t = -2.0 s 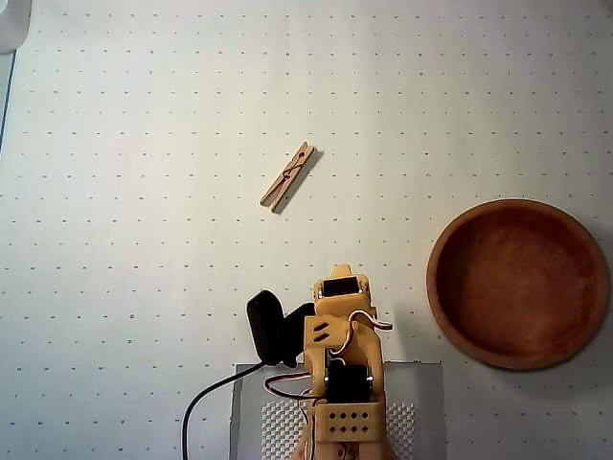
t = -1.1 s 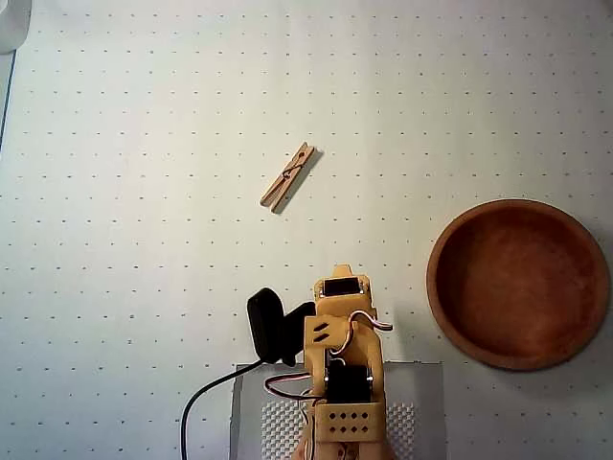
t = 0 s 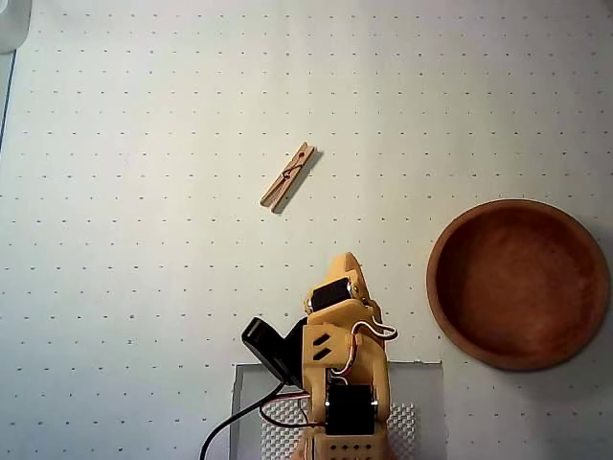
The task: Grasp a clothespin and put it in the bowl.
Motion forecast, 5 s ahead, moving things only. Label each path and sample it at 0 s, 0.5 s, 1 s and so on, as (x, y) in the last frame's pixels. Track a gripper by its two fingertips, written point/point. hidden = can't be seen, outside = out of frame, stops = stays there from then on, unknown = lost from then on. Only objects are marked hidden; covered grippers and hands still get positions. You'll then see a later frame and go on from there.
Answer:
gripper: (347, 254)/(347, 254) (349, 211)/(349, 211) (340, 221)/(340, 221) (331, 235)/(331, 235) (296, 238)/(296, 238) (254, 242)/(254, 242) (249, 194)/(249, 194) (283, 182)/(283, 182) (285, 188)/(285, 188) (271, 192)/(271, 192) (253, 198)/(253, 198)

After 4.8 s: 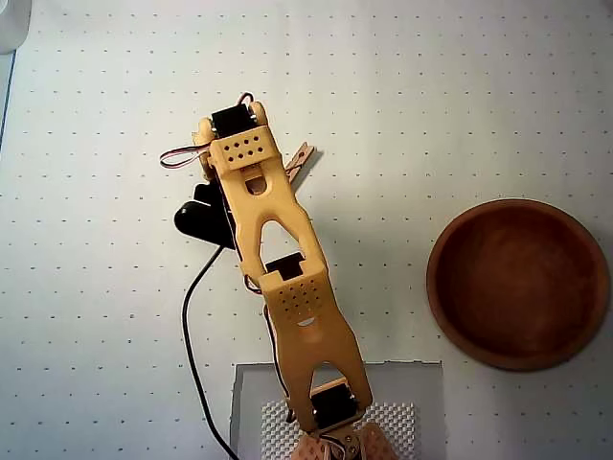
gripper: (254, 197)/(254, 197) (263, 187)/(263, 187) (281, 170)/(281, 170) (281, 171)/(258, 159) (300, 168)/(275, 154) (309, 167)/(285, 152) (298, 186)/(275, 173) (299, 191)/(275, 179) (299, 191)/(288, 185) (299, 191)/(288, 185) (290, 152)/(278, 147)

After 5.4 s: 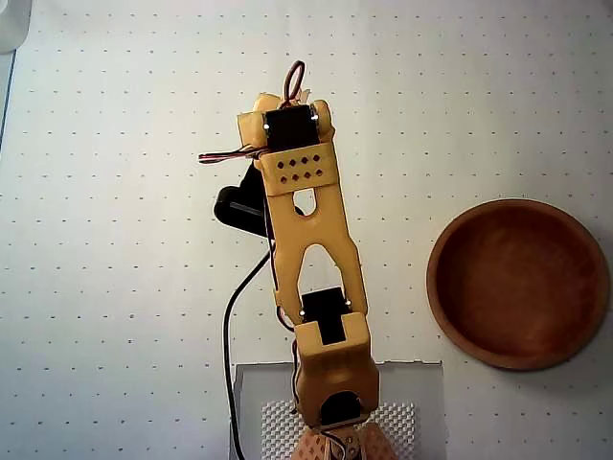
gripper: (292, 149)/(279, 143) (323, 212)/(310, 207) (348, 240)/(335, 235) (413, 245)/(403, 235) (471, 273)/(462, 262) (493, 292)/(485, 280) (495, 290)/(487, 279) (507, 278)/(499, 267) (509, 288)/(502, 276) (512, 293)/(505, 282) (514, 293)/(507, 282)

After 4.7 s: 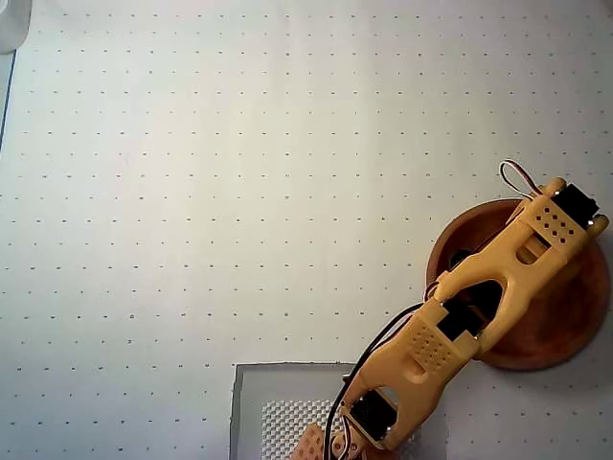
gripper: (511, 293)/(504, 282) (513, 294)/(506, 283) (513, 294)/(501, 276) (518, 282)/(505, 263) (502, 211)/(502, 211) (424, 160)/(424, 160) (329, 128)/(329, 128) (326, 143)/(326, 143) (327, 170)/(327, 170) (340, 202)/(340, 202) (344, 227)/(344, 227)

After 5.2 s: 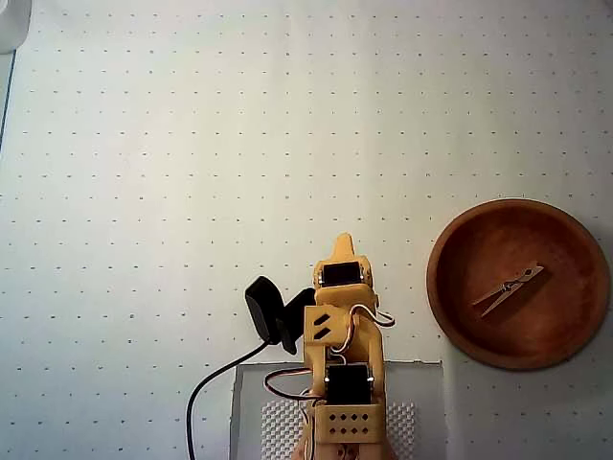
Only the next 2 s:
gripper: (343, 236)/(343, 236) (343, 255)/(343, 255) (342, 264)/(342, 264) (342, 264)/(342, 264) (342, 269)/(342, 269)

